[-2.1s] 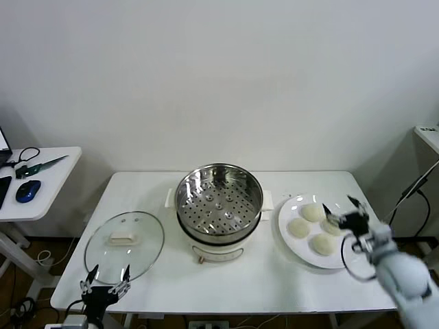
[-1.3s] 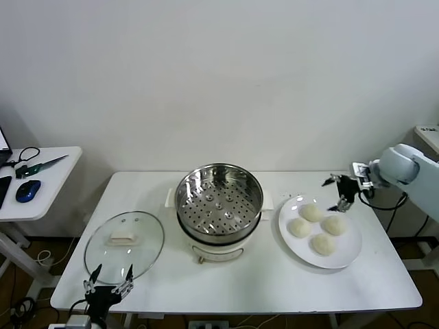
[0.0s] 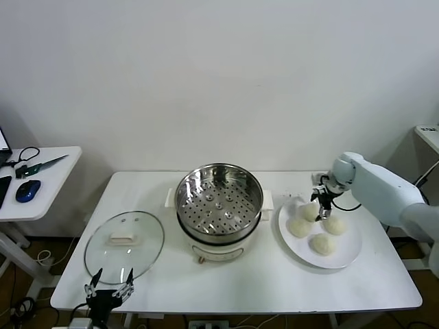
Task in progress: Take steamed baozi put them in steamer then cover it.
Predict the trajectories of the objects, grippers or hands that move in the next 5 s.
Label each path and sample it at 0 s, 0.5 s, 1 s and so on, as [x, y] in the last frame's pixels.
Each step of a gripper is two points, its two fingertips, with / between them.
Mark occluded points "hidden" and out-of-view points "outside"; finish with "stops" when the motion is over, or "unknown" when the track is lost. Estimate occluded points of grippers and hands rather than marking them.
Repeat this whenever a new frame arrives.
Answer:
white baozi: [311, 212] [310, 204] [276, 158] [251, 163] [231, 182] [222, 189] stops
white baozi: [299, 228] [299, 228] [299, 228] [299, 228] [299, 228] [299, 228] [299, 228] [299, 228] [299, 228] [299, 228] [289, 219]
robot's right gripper: [314, 204]/[317, 223] [310, 193]/[314, 208] [259, 142]/[272, 157] [220, 169]/[239, 175] [216, 187]/[234, 190] [213, 185]/[232, 188] [218, 163]/[242, 172] [292, 164]/[306, 186] [308, 203]/[313, 227] [305, 216]/[307, 238] [301, 218]/[302, 234]

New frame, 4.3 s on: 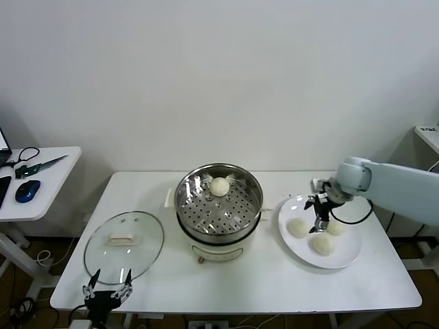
white baozi: [299, 228] [299, 228] [273, 206] [248, 184] [220, 172] [201, 194] [197, 203] stops
white baozi: [323, 244] [323, 244] [323, 244] [323, 244] [323, 244] [323, 244] [323, 244] [323, 244] [323, 244] [323, 244] [320, 234]
robot's right gripper: [307, 213]/[310, 236] [301, 217]/[303, 236] [299, 206]/[301, 223] [270, 152]/[272, 171] [214, 170]/[216, 190] [200, 191]/[201, 209] [197, 190]/[199, 214] [248, 168]/[254, 193] [318, 202]/[325, 228] [327, 223]/[333, 248] [327, 231]/[331, 256]

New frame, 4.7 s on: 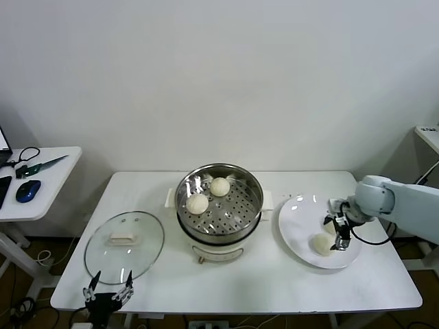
white baozi: [323, 244] [318, 227] [313, 211] [309, 194] [276, 205] [243, 215] [216, 223] stops
robot's right gripper: [327, 227]/[333, 252] [326, 233]/[331, 257] [322, 230]/[326, 250] [299, 175]/[310, 194] [237, 176]/[259, 186] [213, 214]/[235, 218] [205, 224]/[231, 227] [235, 185]/[261, 197] [316, 169]/[332, 191] [341, 199]/[350, 222] [339, 212]/[346, 235]

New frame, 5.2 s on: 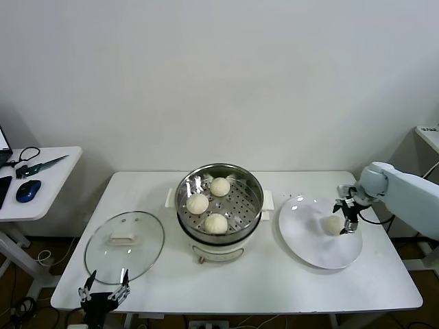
white baozi: [335, 225] [333, 224] [301, 192] [269, 160] [239, 187] [241, 204] stops
robot's left gripper: [96, 270]/[127, 268] [95, 270]/[127, 268] [97, 267]/[129, 265] [98, 263]/[129, 262] [96, 263]/[128, 261] [96, 262]/[128, 261] [94, 261]/[125, 259] [93, 253]/[125, 250] [93, 240]/[125, 239] [89, 233]/[123, 234] [80, 232]/[110, 241]
robot's right gripper: [336, 214]/[342, 235] [334, 216]/[338, 233] [323, 184]/[328, 201] [264, 154]/[269, 173] [240, 182]/[246, 200] [241, 195]/[246, 212] [236, 188]/[244, 212] [240, 141]/[236, 167] [295, 125]/[276, 143] [338, 173]/[314, 183] [351, 229]/[324, 234]

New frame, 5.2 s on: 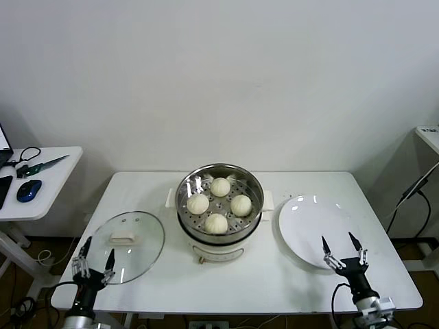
glass lid with white handle: [124, 247] [124, 247] [124, 248] [124, 248] [123, 248] [116, 236] [112, 198] [157, 182] [217, 186] [229, 194] [219, 199]
robot's left gripper: [91, 236]/[114, 248] [106, 233]/[118, 246] [114, 225]/[121, 239] [117, 221]/[122, 232] [120, 227]/[121, 230] [112, 218]/[113, 219] [101, 178]/[103, 180] [144, 157]/[145, 159] [205, 160]/[206, 162] [224, 169]/[224, 171] [216, 174]/[216, 176]
robot's right gripper: [349, 238]/[322, 241] [351, 252]/[323, 253] [353, 256]/[325, 256] [350, 257]/[322, 257] [349, 256]/[321, 255] [349, 255]/[320, 255] [348, 252]/[318, 252] [348, 249]/[319, 249] [352, 245]/[323, 245] [359, 248]/[329, 247] [360, 250]/[330, 248]

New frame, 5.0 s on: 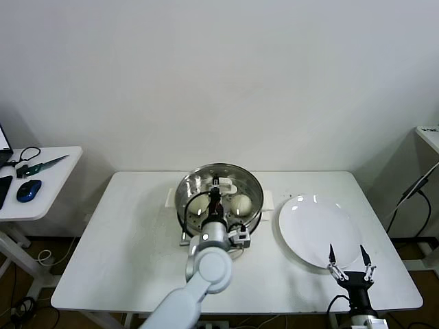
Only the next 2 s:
robot's left gripper: [216, 174]/[216, 176] [213, 175]/[213, 177] [211, 172]/[213, 185] [206, 169]/[220, 191] [146, 179]/[176, 192]
robot's right gripper: [360, 250]/[330, 248] [358, 249]/[328, 248] [354, 248]/[324, 248] [351, 249]/[322, 249] [350, 249]/[321, 248]

